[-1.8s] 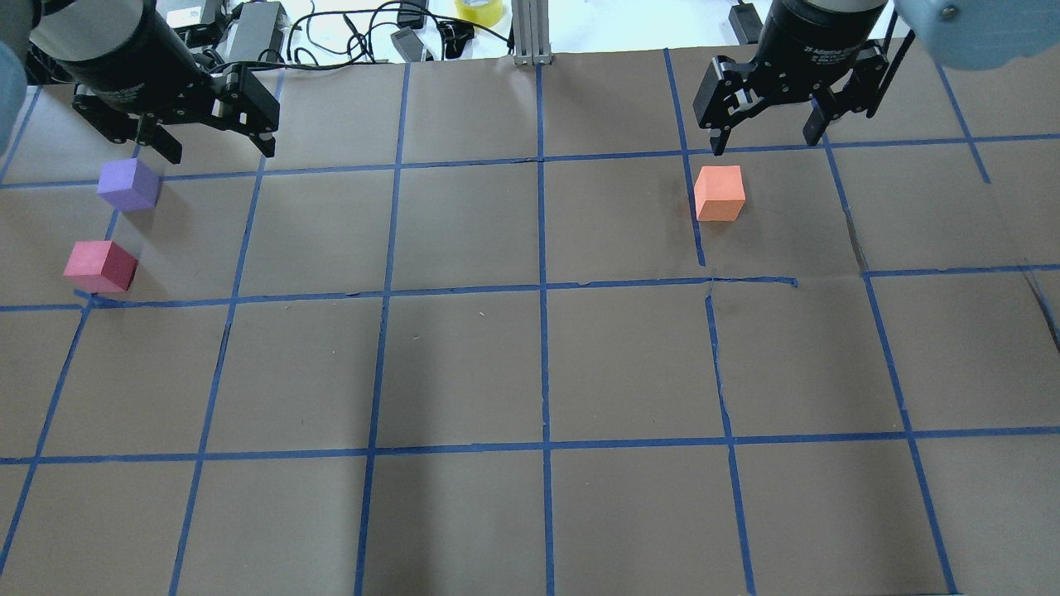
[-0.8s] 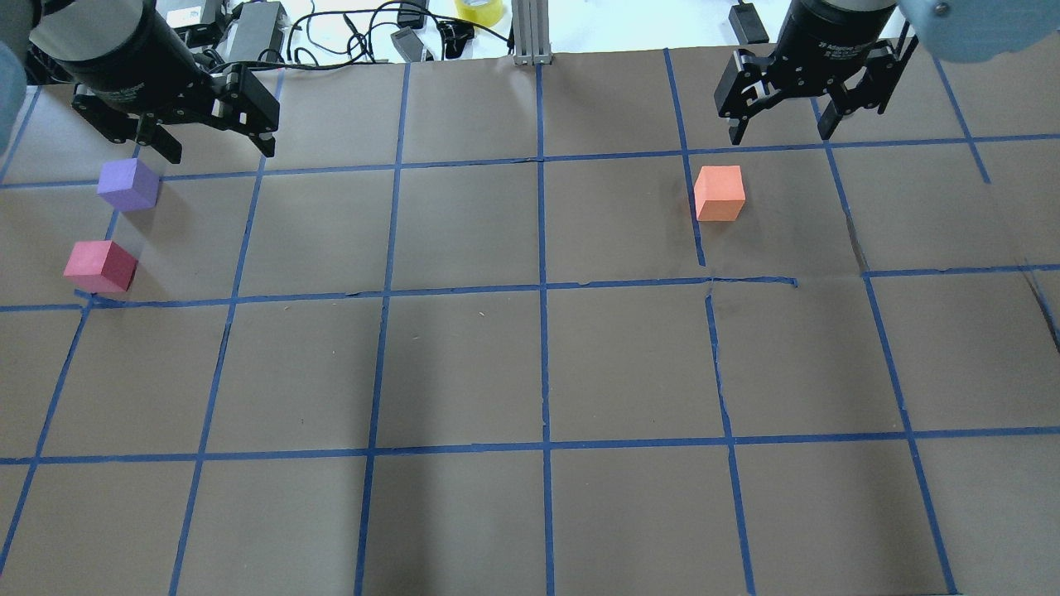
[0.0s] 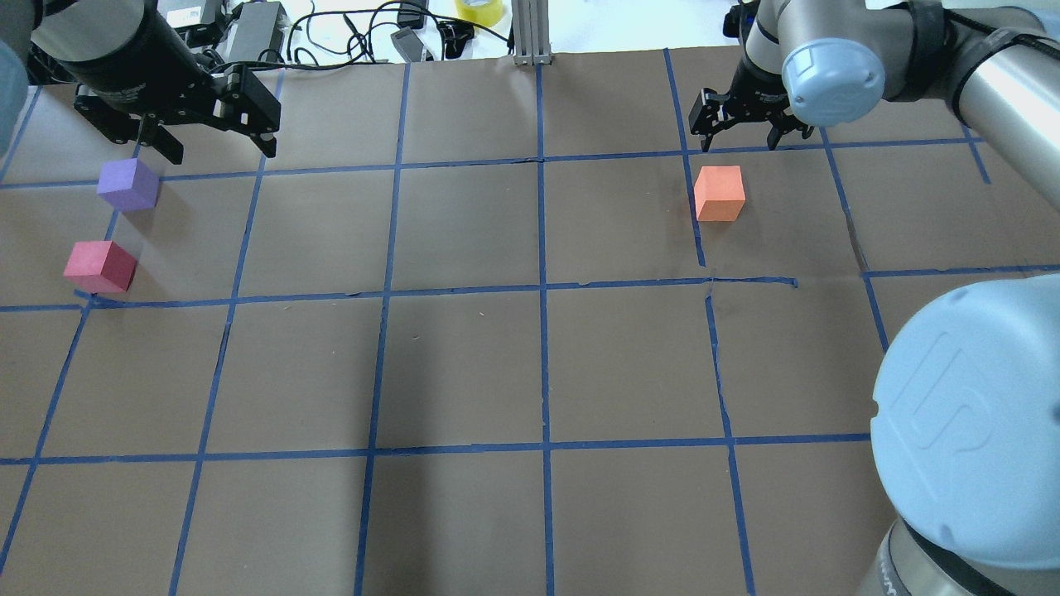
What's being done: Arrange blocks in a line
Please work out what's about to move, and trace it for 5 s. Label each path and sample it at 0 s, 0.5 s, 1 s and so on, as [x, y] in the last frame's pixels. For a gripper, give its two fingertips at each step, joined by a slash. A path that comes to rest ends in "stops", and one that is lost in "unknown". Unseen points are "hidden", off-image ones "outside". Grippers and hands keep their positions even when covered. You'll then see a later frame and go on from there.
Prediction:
orange block: [719, 194] [719, 194] [719, 194] [716, 191] [653, 165] [581, 191] [518, 222] stops
robot's left gripper: [187, 158]/[272, 151] [188, 160]/[273, 152] [189, 160]/[273, 153] [188, 160]/[273, 153] [187, 160]/[272, 152] [188, 160]/[272, 153] [188, 160]/[273, 153] [189, 160]/[273, 153] [192, 158]/[276, 151] [211, 155]/[291, 149] [300, 168]/[371, 162]
robot's right gripper: [710, 144]/[771, 143] [697, 173]/[753, 172] [696, 183]/[749, 182] [701, 184]/[734, 184] [633, 154]/[666, 154] [534, 194]/[567, 193] [507, 216]/[539, 215] [504, 221]/[539, 221] [494, 201]/[549, 201] [567, 140]/[629, 146] [668, 107]/[747, 108]

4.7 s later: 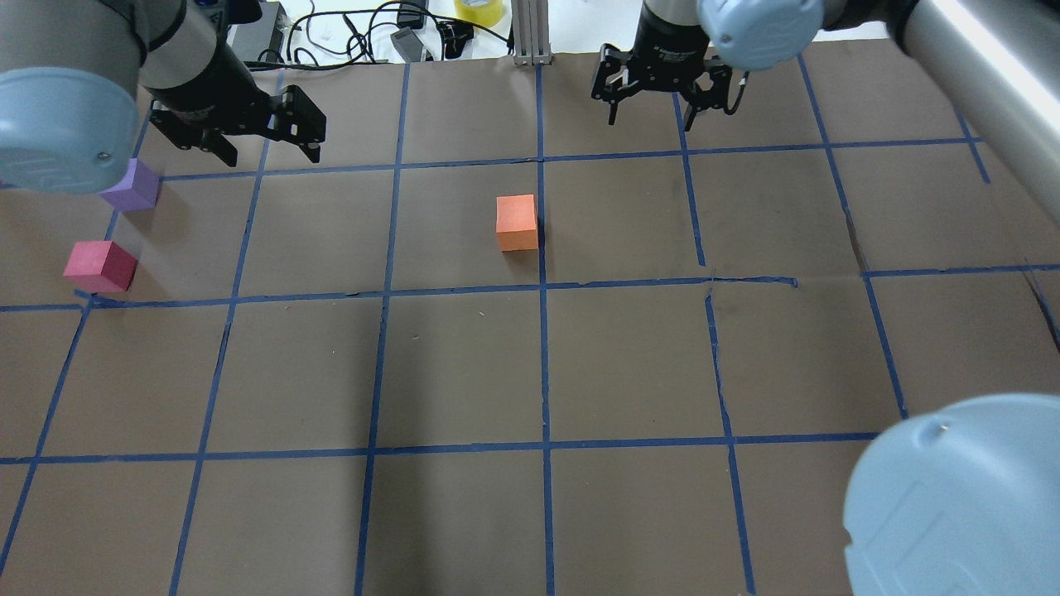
orange block: [517, 223] [517, 223] [517, 223] [517, 223] [517, 223] [516, 223] [434, 202] [346, 182] [187, 180] [97, 181] [90, 187]
robot's left gripper: [240, 160]/[316, 155] [357, 172]/[424, 165] [440, 192]/[500, 186] [479, 196]/[534, 192] [490, 209]/[544, 206] [495, 219]/[541, 217] [483, 208]/[514, 208] [340, 178]/[373, 175] [167, 178]/[201, 178] [83, 176]/[116, 178] [80, 184]/[111, 187]
robot's right gripper: [618, 118]/[686, 124] [688, 119]/[772, 116] [703, 134]/[790, 127] [713, 150]/[801, 143] [710, 154]/[798, 148] [728, 151]/[819, 140] [735, 154]/[827, 141] [735, 154]/[827, 143] [736, 158]/[827, 147] [712, 153]/[800, 144] [713, 147]/[801, 135]

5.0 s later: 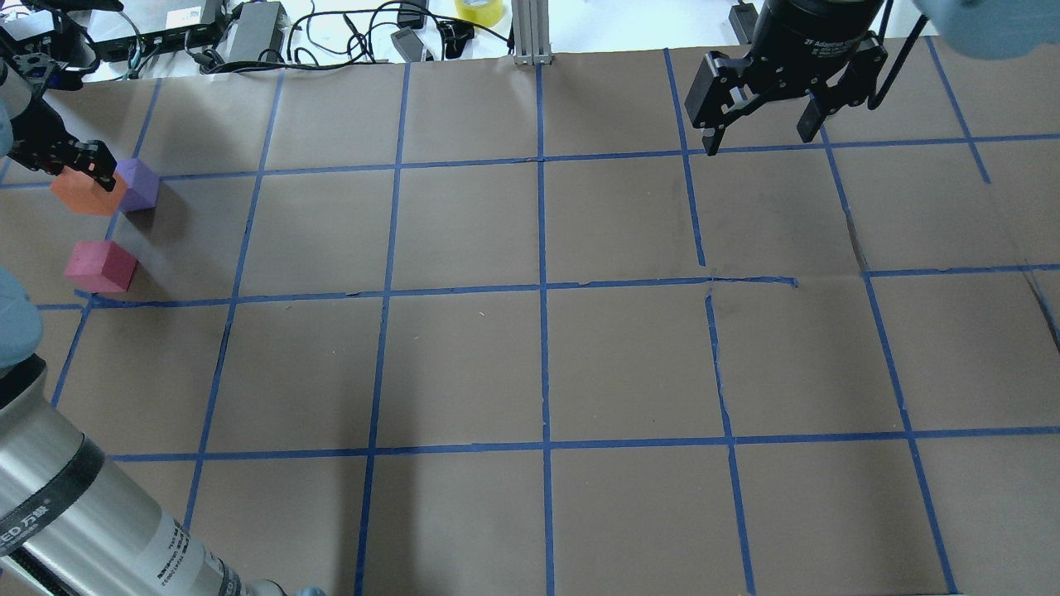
orange block: [89, 187] [105, 202] [117, 212] [115, 216] [113, 221] stops
robot's left gripper: [79, 184]/[110, 187] [95, 199]/[125, 201] [107, 211]/[136, 212] [108, 212]/[136, 212] [103, 218]/[131, 217] [106, 221]/[134, 221] [105, 226]/[143, 226] [66, 205]/[120, 206] [18, 191]/[82, 193] [54, 183]/[128, 179] [186, 147]/[268, 133]
robot's right gripper: [713, 147]/[800, 135] [724, 136]/[813, 121] [731, 133]/[821, 117] [740, 130]/[831, 114] [740, 137]/[831, 121] stops

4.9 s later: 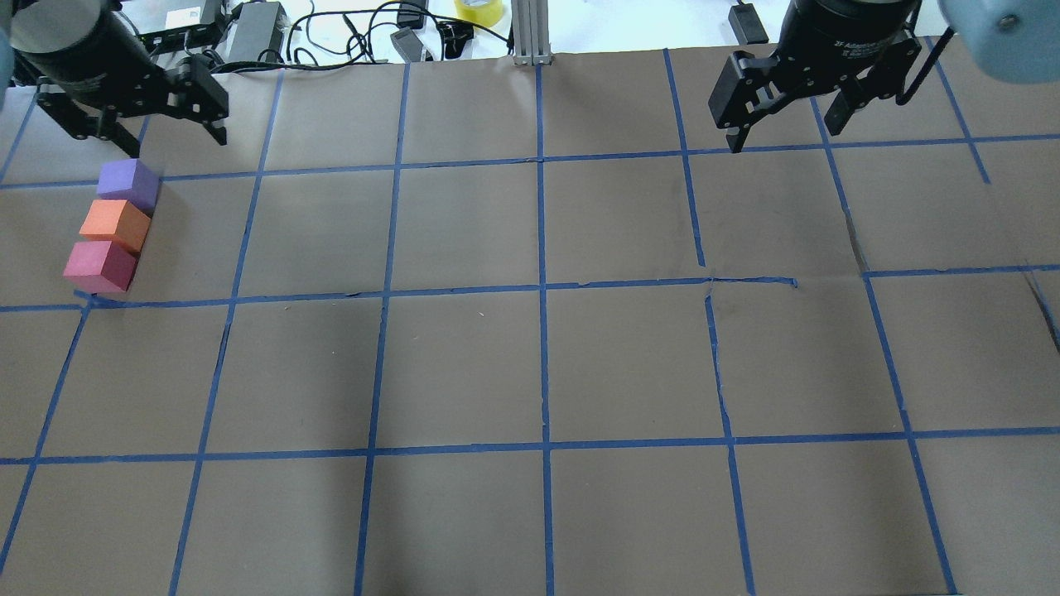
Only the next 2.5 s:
robot's left gripper: [142, 153]/[222, 140] [261, 163]/[346, 151] [259, 196]/[349, 185] [252, 225]/[344, 214] [258, 184]/[348, 170] [262, 183]/[352, 169]

